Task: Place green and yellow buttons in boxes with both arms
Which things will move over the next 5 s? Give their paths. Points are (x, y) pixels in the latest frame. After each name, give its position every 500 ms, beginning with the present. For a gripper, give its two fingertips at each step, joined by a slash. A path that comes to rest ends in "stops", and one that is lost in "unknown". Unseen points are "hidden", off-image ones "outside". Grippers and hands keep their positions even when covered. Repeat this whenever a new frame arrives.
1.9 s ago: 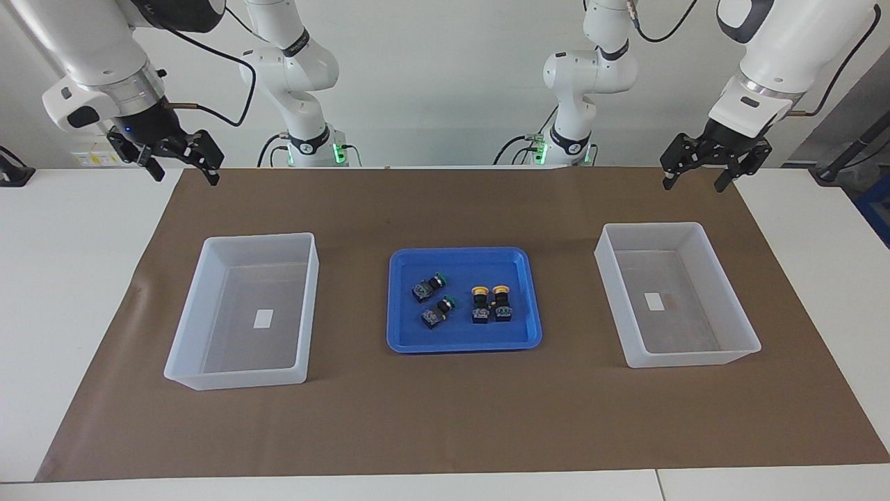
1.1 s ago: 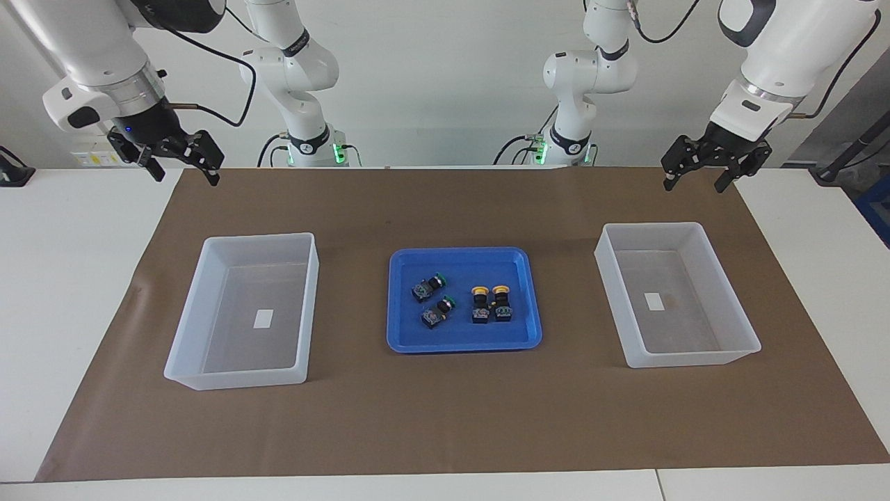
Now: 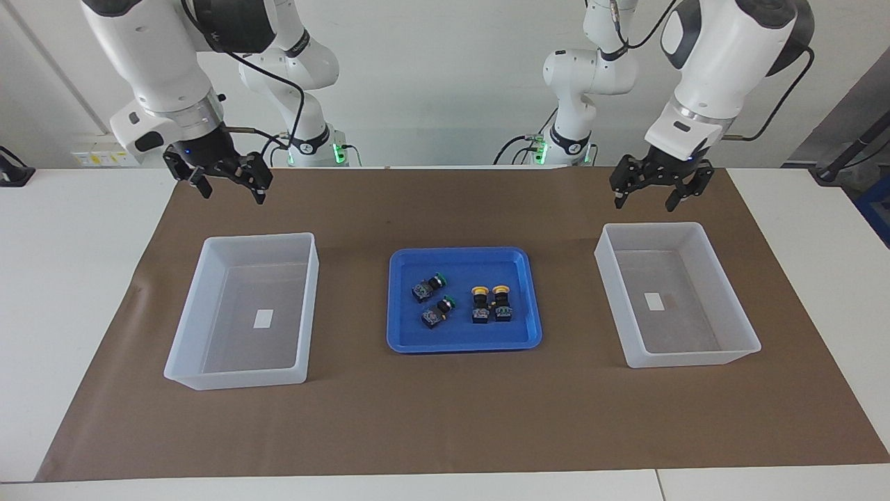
yellow button: (501, 303) (501, 303) (501, 303) (501, 303) (501, 303) (501, 303) (515, 301) (562, 290) (636, 294) (693, 305) (696, 337)
robot's left gripper: (622, 204)/(670, 207) (549, 241)/(593, 242) (522, 267)/(562, 267) (499, 285)/(538, 285) (487, 300)/(521, 298) (490, 305)/(515, 304) (493, 306)/(512, 305) (538, 291)/(557, 288) (624, 295)/(645, 292) (692, 303)/(714, 302) (699, 322)/(709, 322)
robot's right gripper: (209, 194)/(258, 200) (249, 229)/(297, 236) (287, 267)/(332, 275) (311, 275)/(355, 284) (320, 278)/(363, 287) (320, 278)/(363, 287) (330, 276)/(372, 285) (368, 280)/(409, 288) (411, 306)/(450, 310) (416, 318)/(455, 321) (416, 317)/(454, 321)

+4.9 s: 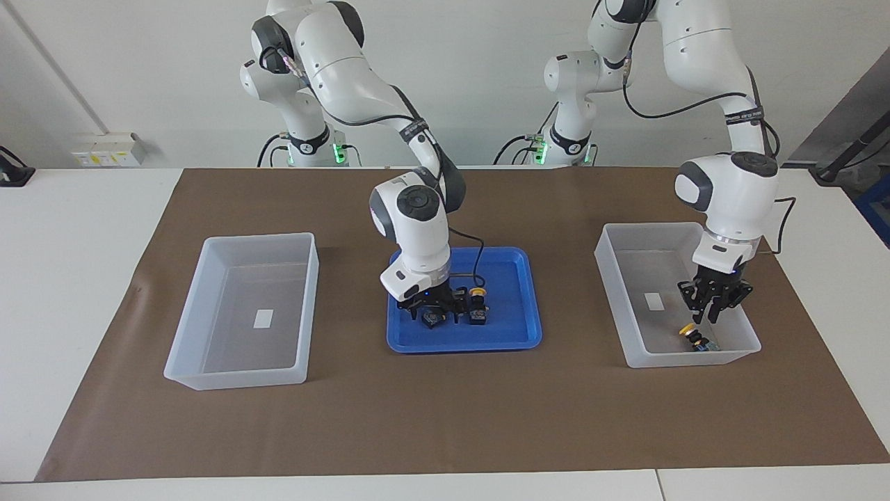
yellow button: (477, 306) (477, 306) (477, 306) (477, 306) (477, 306) (477, 306) (477, 306) (477, 306) (478, 306) (495, 306) (588, 292)
green button: (435, 312) (435, 312) (434, 310) (337, 285) (268, 300) (246, 308) (255, 311) stops
robot's left gripper: (698, 322)/(714, 321) (701, 322)/(701, 322) (694, 311)/(721, 310) (662, 279)/(706, 279) (563, 276)/(605, 276) (503, 290)/(542, 293) (460, 306)/(498, 309) (459, 311)/(496, 314) (468, 315)/(485, 316) (485, 316)/(502, 316) (579, 298)/(598, 298)
robot's right gripper: (416, 317)/(454, 321) (421, 319)/(449, 321) (422, 318)/(445, 320) (326, 292)/(353, 292) (241, 307)/(268, 305) (235, 320)/(260, 318) (228, 316)/(269, 312) (235, 297)/(278, 298) (308, 275)/(345, 287) (370, 267)/(400, 286) (411, 273)/(438, 294)

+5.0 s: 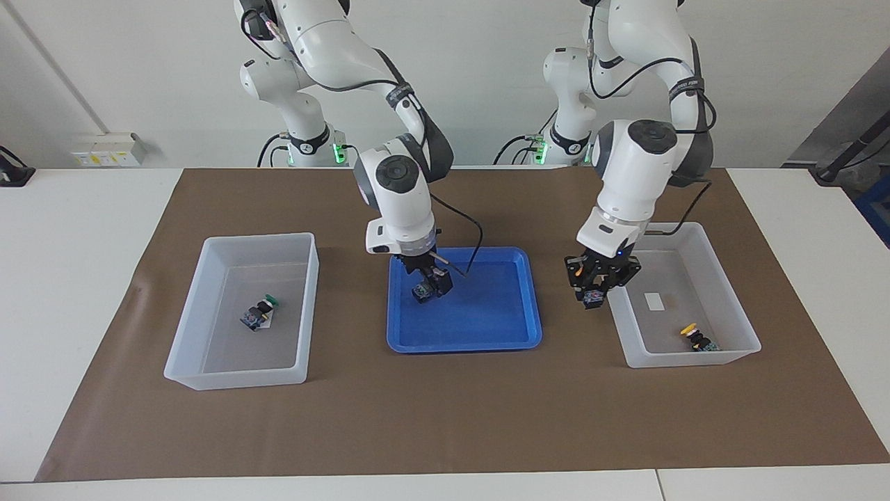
yellow button: (594, 291) (642, 304) (682, 318) (674, 334) stops
green button: (428, 287) (428, 287) (427, 287) (398, 282) (315, 285) (253, 300) (244, 302) stops
robot's left gripper: (584, 298)/(603, 298) (656, 310)/(677, 310) (672, 326)/(692, 327) (667, 342)/(686, 343) (662, 336)/(705, 336) (667, 287)/(711, 288) (672, 233)/(719, 235) (677, 202)/(727, 204) (663, 201)/(713, 203) stops
robot's right gripper: (413, 274)/(440, 295) (415, 279)/(442, 300) (417, 285)/(437, 299) (412, 286)/(425, 294) (303, 284)/(320, 287) (242, 303)/(259, 304) (229, 304)/(265, 303) (240, 295)/(282, 297) (234, 266)/(280, 271) (213, 217)/(261, 224) (191, 181)/(241, 187)

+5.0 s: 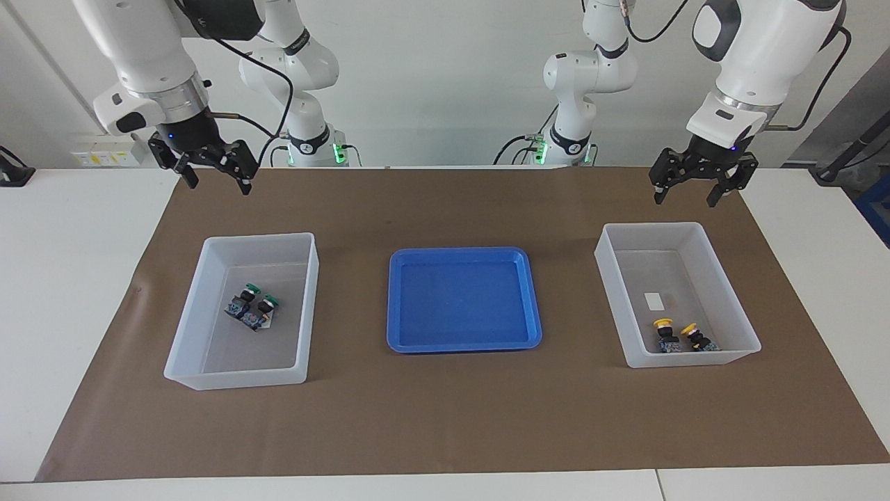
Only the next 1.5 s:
robot's left gripper: (661, 200)/(710, 202) (669, 191)/(719, 193) stops
robot's right gripper: (195, 184)/(244, 190) (167, 172)/(217, 176) (177, 173)/(228, 176) (176, 173)/(227, 176)

